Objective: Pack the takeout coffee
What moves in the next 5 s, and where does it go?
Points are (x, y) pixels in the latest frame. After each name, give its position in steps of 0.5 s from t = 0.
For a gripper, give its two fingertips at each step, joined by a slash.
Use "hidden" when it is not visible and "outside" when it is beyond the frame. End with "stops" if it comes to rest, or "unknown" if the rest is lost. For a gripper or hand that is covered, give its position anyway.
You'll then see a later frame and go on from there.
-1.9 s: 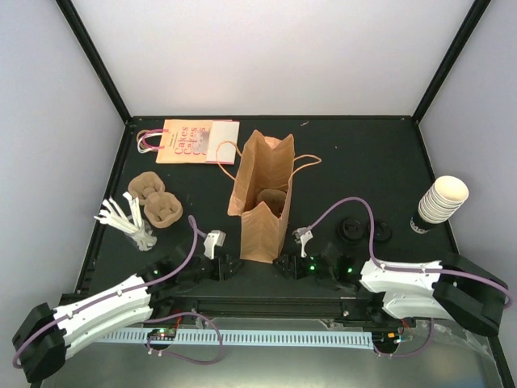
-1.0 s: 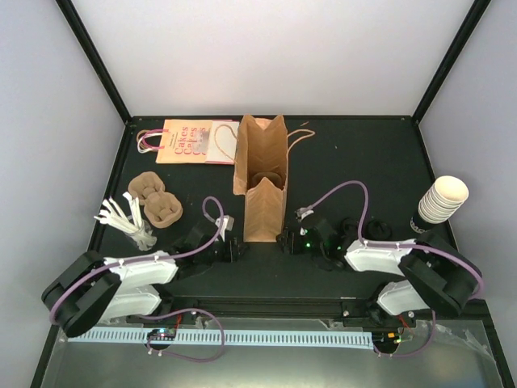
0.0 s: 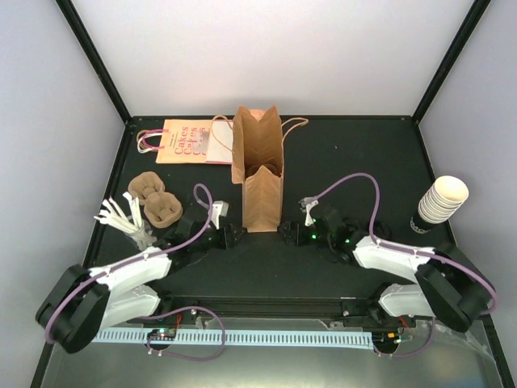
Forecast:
left gripper: (246, 230)/(245, 235) (239, 236)/(237, 241) (233, 238)/(231, 242) (235, 237)/(233, 242) (238, 237)/(236, 242) (241, 237)/(240, 242) stops
right gripper: (278, 227)/(279, 232) (285, 228)/(286, 233) (295, 223)/(296, 230) (306, 219)/(307, 228) (318, 216)/(318, 225) (329, 213)/(329, 223) (336, 212)/(337, 223) (340, 204)/(341, 215) (371, 170)/(377, 180) (428, 185)/(435, 192) (434, 187)/(442, 194)

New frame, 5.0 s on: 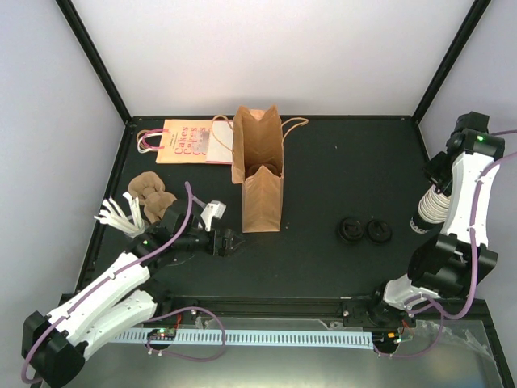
stack of paper cups: (439, 205) (437, 206) (433, 206) (428, 199) (425, 194) stops
black paper cup: (448, 194) (446, 195) (444, 195) (445, 191) (442, 179) (443, 164) (408, 166) (356, 198) (314, 236) (305, 243) (305, 242)
right gripper: (434, 188)/(442, 194) (433, 187)/(442, 192) (433, 183)/(442, 187) (436, 178)/(444, 182) (435, 167)/(442, 171) (437, 162)/(443, 166) (405, 167)/(411, 171) (353, 198)/(359, 203) (306, 238)/(313, 241) (291, 250)/(297, 248) (289, 250)/(297, 247)

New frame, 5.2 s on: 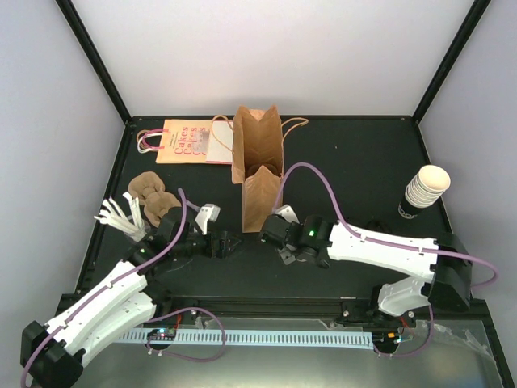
black plastic lid: hidden hidden hidden (351, 230) (351, 230) (351, 230) (350, 228) (347, 218) (335, 220) (323, 226) (313, 233)
left gripper: (242, 239)/(241, 244) (238, 236)/(237, 241) (236, 233)/(234, 238) (235, 231)/(234, 236) (237, 232)/(236, 237) (238, 232)/(237, 237) (238, 232)/(237, 237) (241, 234)/(239, 239) (246, 237)/(244, 242) (250, 239)/(248, 244) (253, 241)/(252, 246)
right gripper: (288, 250)/(297, 246) (297, 242)/(307, 240) (319, 228)/(329, 232) (334, 221)/(343, 227) (338, 225)/(345, 229) (338, 227)/(343, 230) (338, 226)/(343, 228) (337, 215)/(342, 218) (324, 218)/(329, 221) (313, 226)/(318, 230) (303, 234)/(308, 237)

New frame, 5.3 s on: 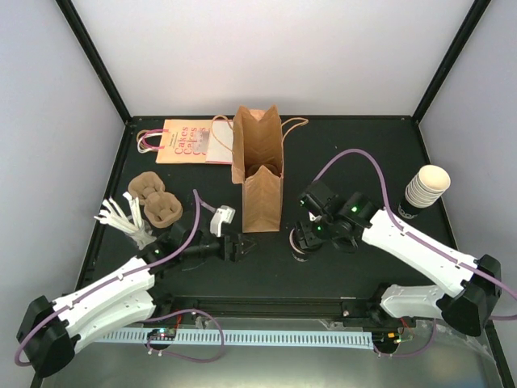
black paper cup: (305, 242) (305, 242) (305, 242) (304, 242) (303, 242) (303, 242) (303, 242) (302, 244) (296, 253) (291, 262) (288, 265)
black plastic lid: (307, 237) (305, 239) (305, 237) (303, 237) (303, 237) (303, 237) (303, 237) (302, 239) (296, 248) (291, 257) (288, 262)
left gripper: (255, 242)/(254, 247) (258, 241)/(257, 246) (259, 242)/(258, 247) (261, 242)/(259, 247) (265, 244)/(263, 249) (270, 244)/(268, 249) (276, 239)/(275, 244) (281, 235)/(280, 240) (279, 235)/(277, 240) (276, 235)/(275, 240) (273, 242)/(272, 247)
right gripper: (298, 238)/(303, 242) (295, 239)/(300, 243) (294, 238)/(300, 243) (291, 234)/(299, 246) (290, 234)/(299, 247) (290, 234)/(298, 247) (290, 234)/(298, 248) (290, 236)/(298, 250) (285, 246)/(295, 259) (281, 255)/(292, 269) (277, 261)/(289, 274)

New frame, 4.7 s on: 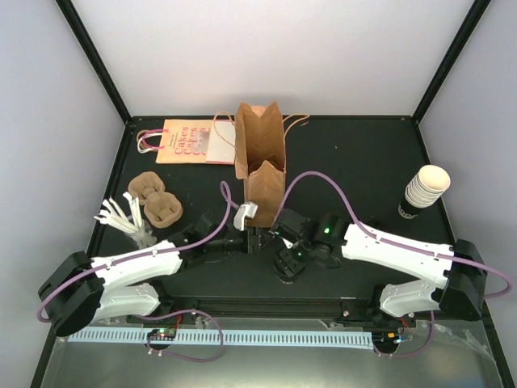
left gripper: (275, 235)/(274, 240) (271, 248)/(271, 253) (271, 251)/(271, 256) (271, 253)/(271, 258) (271, 253)/(271, 258) (271, 253)/(271, 258) (274, 254)/(273, 259) (274, 255)/(273, 260) (274, 256)/(273, 261) (273, 261)/(272, 266) (271, 270)/(270, 275)

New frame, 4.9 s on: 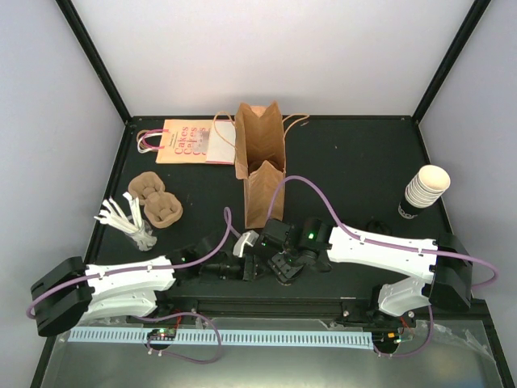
left gripper: (271, 269)/(270, 274) (270, 274)/(268, 279) (269, 276)/(267, 281) (266, 270)/(264, 275) (263, 264)/(262, 269) (261, 259)/(260, 264) (265, 257)/(264, 261) (273, 256)/(273, 261) (279, 258)/(278, 263) (283, 257)/(282, 262) (284, 257)/(283, 262)

